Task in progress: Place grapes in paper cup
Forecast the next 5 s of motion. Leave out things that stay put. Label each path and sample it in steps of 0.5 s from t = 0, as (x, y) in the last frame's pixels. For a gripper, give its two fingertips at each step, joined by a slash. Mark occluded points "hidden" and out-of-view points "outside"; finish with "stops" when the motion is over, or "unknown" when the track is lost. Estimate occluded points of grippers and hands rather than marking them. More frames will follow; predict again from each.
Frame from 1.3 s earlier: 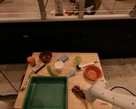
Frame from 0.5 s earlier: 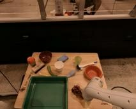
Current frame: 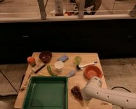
bunch of dark red grapes: (77, 93) (77, 93) (78, 93) (78, 93) (78, 93) (79, 93) (79, 93) (79, 93) (79, 92) (79, 91) (79, 90)
robot's right gripper: (84, 102)/(82, 94) (83, 98)/(83, 97) (84, 93)/(84, 92) (85, 92)/(84, 91) (85, 91)/(85, 88) (86, 93)/(84, 84) (86, 94)/(82, 80) (85, 95)/(82, 82) (85, 97)/(81, 82) (85, 99)/(81, 83) (85, 100)/(81, 84)

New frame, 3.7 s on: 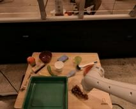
bunch of dark red grapes: (79, 93) (79, 92) (79, 91) (79, 90) (79, 89) (79, 88) (79, 87) (79, 86) (79, 85) (79, 84) (79, 84)
robot's right gripper: (85, 95)/(82, 83) (85, 98)/(81, 83) (85, 100)/(81, 83) (84, 100)/(80, 83) (82, 100)/(79, 84) (82, 96)/(80, 88) (82, 93)/(82, 92) (82, 93)/(82, 92) (83, 90)/(83, 89) (83, 87)/(83, 86) (82, 85)/(81, 84)

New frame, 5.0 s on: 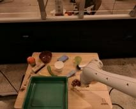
bunch of dark red grapes: (79, 84) (78, 81) (76, 79) (75, 76) (73, 74) (71, 72) (70, 69) (68, 67) (66, 65) (65, 62) (63, 60)
robot's right gripper: (82, 85)/(81, 84) (81, 83)/(80, 82) (80, 80)/(80, 79) (79, 77)/(79, 76) (79, 75)/(78, 74) (78, 72)/(77, 71) (77, 70)/(76, 69) (75, 67)/(75, 66) (73, 64)/(73, 63) (71, 62)/(71, 61) (69, 60)/(69, 59)

